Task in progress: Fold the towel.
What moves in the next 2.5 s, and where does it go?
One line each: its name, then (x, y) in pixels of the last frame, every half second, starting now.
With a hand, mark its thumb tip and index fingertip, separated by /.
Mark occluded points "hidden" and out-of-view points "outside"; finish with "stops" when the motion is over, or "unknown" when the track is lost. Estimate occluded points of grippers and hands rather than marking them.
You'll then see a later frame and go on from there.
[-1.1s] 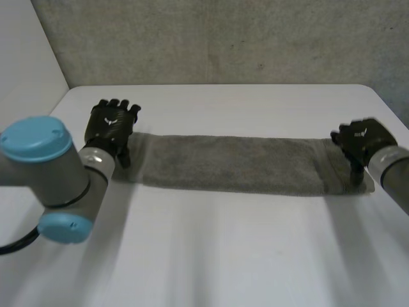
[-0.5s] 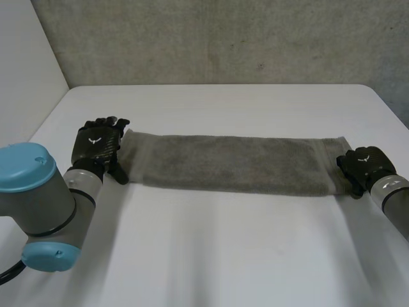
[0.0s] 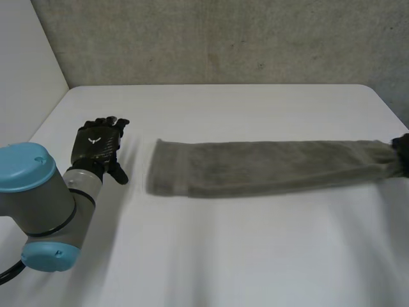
grey towel: (267, 167) (252, 168) (237, 168) (221, 169) (201, 168) (200, 171)
left robot hand: (125, 182)/(127, 122) (139, 185)/(144, 125) (153, 188)/(161, 128) (159, 185)/(168, 124) (134, 158)/(137, 92) (169, 185)/(177, 130)
right robot hand: (406, 175)/(394, 145) (368, 182)/(353, 151) (330, 189)/(313, 156) (282, 194)/(264, 159) (197, 191)/(178, 154) (216, 197)/(200, 152)

